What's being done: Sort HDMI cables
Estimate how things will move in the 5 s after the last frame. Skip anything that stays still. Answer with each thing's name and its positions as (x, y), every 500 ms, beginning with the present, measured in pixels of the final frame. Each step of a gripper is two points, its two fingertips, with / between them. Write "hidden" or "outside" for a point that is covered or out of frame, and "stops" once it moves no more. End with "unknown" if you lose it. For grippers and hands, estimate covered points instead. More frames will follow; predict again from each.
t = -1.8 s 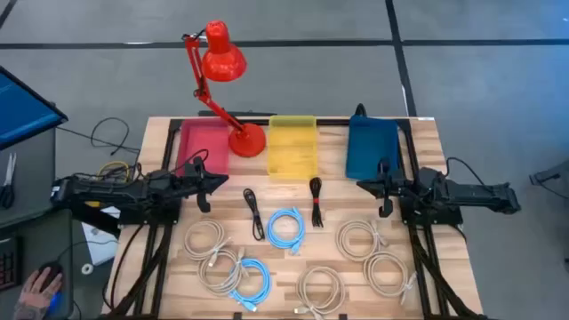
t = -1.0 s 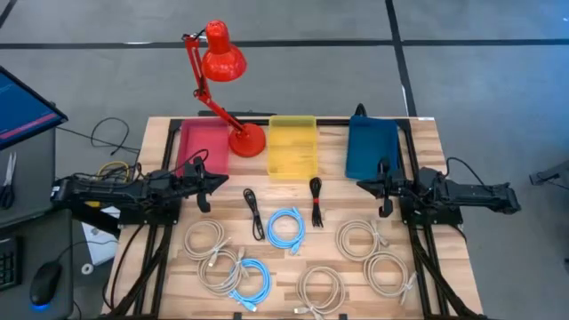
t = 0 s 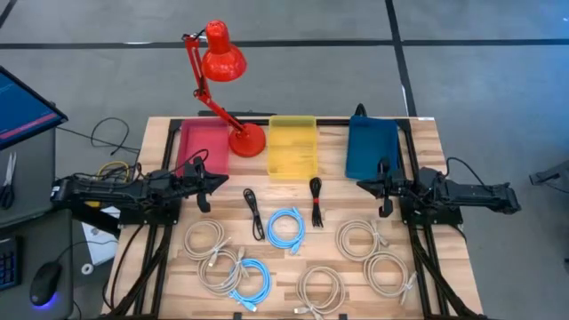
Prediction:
robot's left gripper: (229, 177)/(229, 178) (229, 177)/(229, 178) (229, 177)/(229, 178) (229, 177)/(229, 177) (228, 177)/(228, 177) (228, 175)/(228, 175) (225, 168)/(225, 168) (236, 169)/(236, 169) stops
robot's right gripper: (357, 183)/(357, 183) (357, 183)/(357, 183) (357, 183)/(357, 183) (357, 183)/(357, 183) (357, 182)/(357, 182) (358, 181)/(358, 181) (365, 166)/(365, 166) (355, 173)/(355, 173) (349, 170)/(349, 170) (333, 188)/(333, 188) (319, 203)/(324, 200)

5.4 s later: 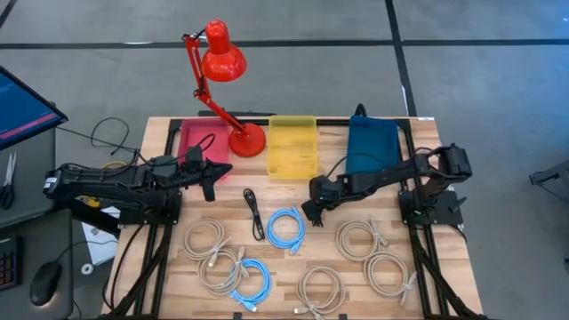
black cable with red strap: (317, 202) (316, 202) (315, 202) (333, 178) (351, 154) (363, 144) (367, 144) (367, 147) stops
robot's right gripper: (307, 211)/(317, 205) (311, 210)/(316, 207) (312, 211)/(313, 211) (315, 191)/(315, 190) (349, 161)/(350, 161) (365, 142)/(365, 142) (371, 144)/(371, 144) (366, 150)/(367, 150) (363, 152)/(370, 149) (359, 144)/(364, 140) (363, 151)/(365, 147)

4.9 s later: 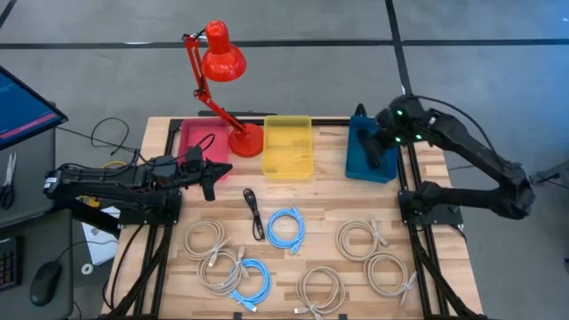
coiled beige cable: (359, 240) (359, 240) (359, 240) (359, 240) (359, 240) (359, 240) (359, 240) (359, 240) (359, 238) (359, 236) (345, 209)
robot's right gripper: (361, 145)/(364, 141) (367, 169)/(368, 165) (361, 171)/(362, 166) (363, 188)/(363, 183) (378, 206)/(380, 202) (374, 220)/(378, 216) (366, 232)/(371, 223) (361, 231)/(366, 219) (364, 232)/(367, 225) (362, 224)/(363, 223) (349, 195)/(349, 194)

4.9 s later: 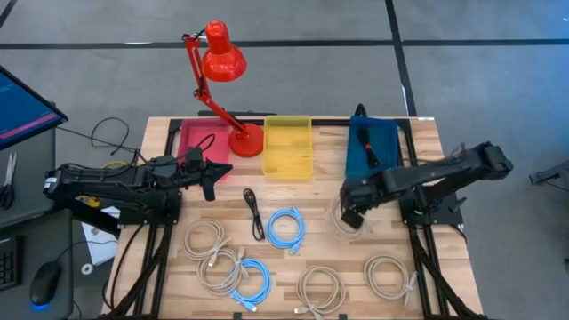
coiled beige cable: (349, 218) (326, 173) (302, 148) (291, 148) (286, 148) stops
robot's left gripper: (232, 166)/(232, 167) (232, 166)/(232, 167) (232, 166)/(232, 167) (232, 166)/(232, 167) (232, 166)/(232, 167) (232, 166)/(232, 167) (232, 166)/(232, 167) (232, 166)/(232, 167) (234, 171)/(234, 172) (242, 180)/(242, 181) (256, 184)/(256, 185)
robot's right gripper: (352, 203)/(352, 202) (333, 158)/(334, 157) (301, 128)/(302, 127) (293, 133)/(293, 132) (292, 139)/(292, 139) (290, 139)/(293, 135) (284, 134)/(288, 125) (312, 138)/(313, 131) (338, 150)/(338, 144) (363, 158)/(363, 158) (365, 165)/(365, 165)

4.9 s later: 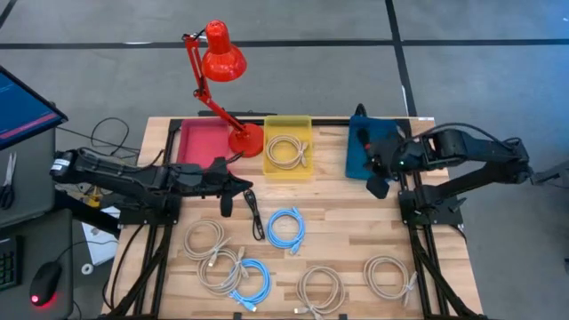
coiled light blue cable: (286, 229) (286, 229) (286, 229) (286, 229) (287, 229) (290, 228) (293, 227) (262, 184) (224, 164) (211, 153) (203, 146)
robot's left gripper: (253, 185)/(253, 185) (266, 192)/(267, 192) (272, 211)/(272, 212) (272, 216)/(276, 222) (273, 217)/(279, 225) (279, 218)/(281, 221) (285, 209)/(285, 209) (248, 168)/(248, 169) (209, 152)/(209, 152) (192, 138)/(192, 138) (196, 139)/(196, 139)

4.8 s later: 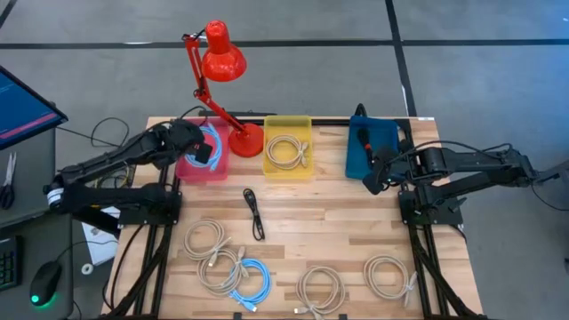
robot's left gripper: (191, 138)/(192, 138) (192, 138)/(192, 138) (191, 144)/(192, 144) (190, 142)/(194, 143) (215, 149)/(215, 149) (227, 161)/(228, 161) (234, 164)/(234, 164) (242, 187)/(242, 187) (225, 205)/(225, 205) (210, 229)/(210, 229) (210, 230)/(213, 231)
robot's right gripper: (373, 161)/(373, 161) (373, 161)/(373, 161) (373, 161)/(373, 161) (373, 161)/(373, 161) (373, 161)/(373, 161) (373, 162)/(373, 162) (372, 162)/(372, 162) (360, 166)/(360, 166) stops

